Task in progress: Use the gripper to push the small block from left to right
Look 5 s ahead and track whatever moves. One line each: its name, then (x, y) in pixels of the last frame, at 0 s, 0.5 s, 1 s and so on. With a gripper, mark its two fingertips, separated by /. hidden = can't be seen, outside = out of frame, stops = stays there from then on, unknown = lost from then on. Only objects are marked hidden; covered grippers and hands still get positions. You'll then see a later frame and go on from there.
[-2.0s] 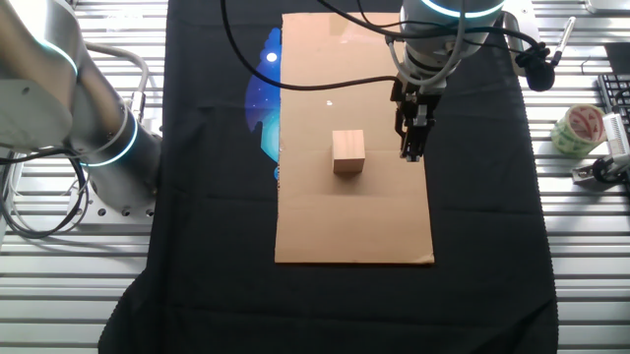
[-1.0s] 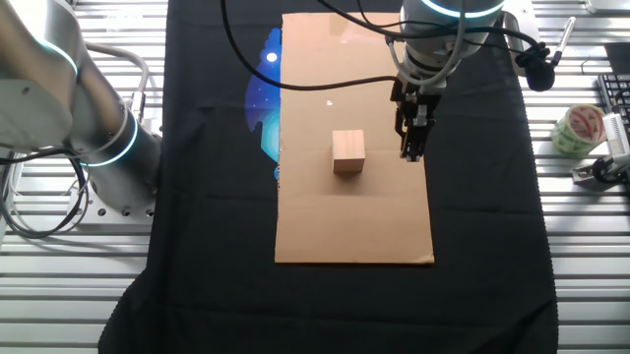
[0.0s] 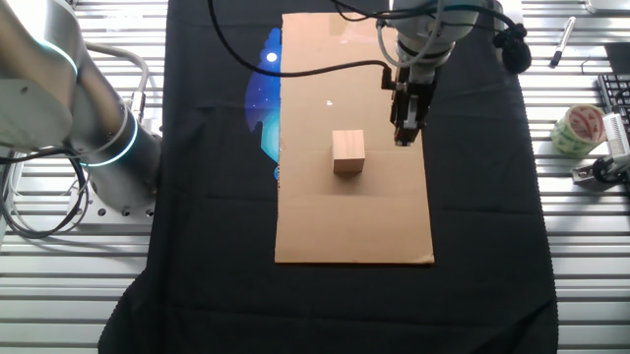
gripper: (405, 145)/(402, 139) (408, 135)/(403, 120) (408, 135)/(403, 120) (408, 136)/(400, 120) (399, 138)/(393, 120) (393, 144)/(388, 122) (386, 150)/(382, 125) (382, 159)/(378, 131) (377, 165)/(374, 134) (374, 168)/(371, 136) (373, 170)/(370, 138)

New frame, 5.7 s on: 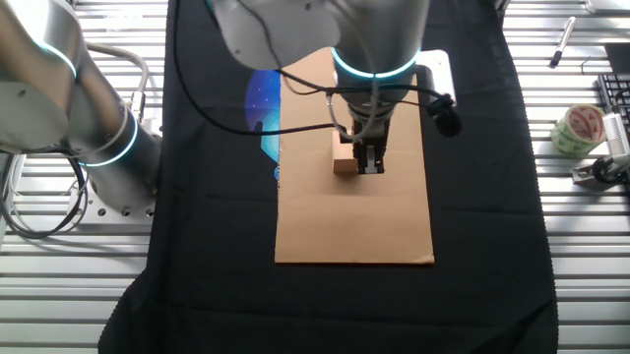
gripper: (371, 172)/(368, 140) (370, 173)/(367, 141) (368, 175)/(366, 142) (363, 177)/(361, 144) (360, 178)/(358, 144) (357, 179)/(355, 145) stops

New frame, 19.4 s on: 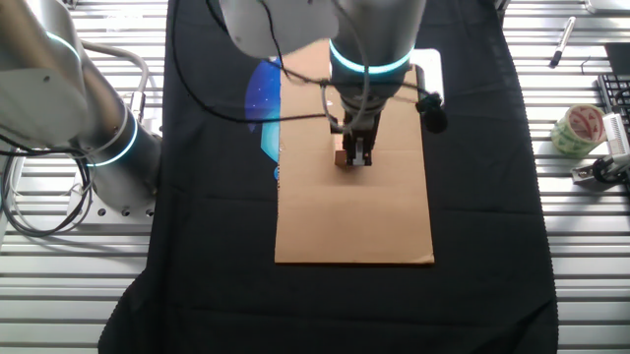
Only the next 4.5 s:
gripper: (358, 164)/(356, 133) (355, 162)/(354, 132) (355, 161)/(354, 131) (355, 159)/(354, 130) (353, 163)/(352, 131) (350, 177)/(349, 139) (349, 183)/(348, 144) (350, 182)/(349, 143) (352, 174)/(350, 136) (352, 165)/(351, 130)

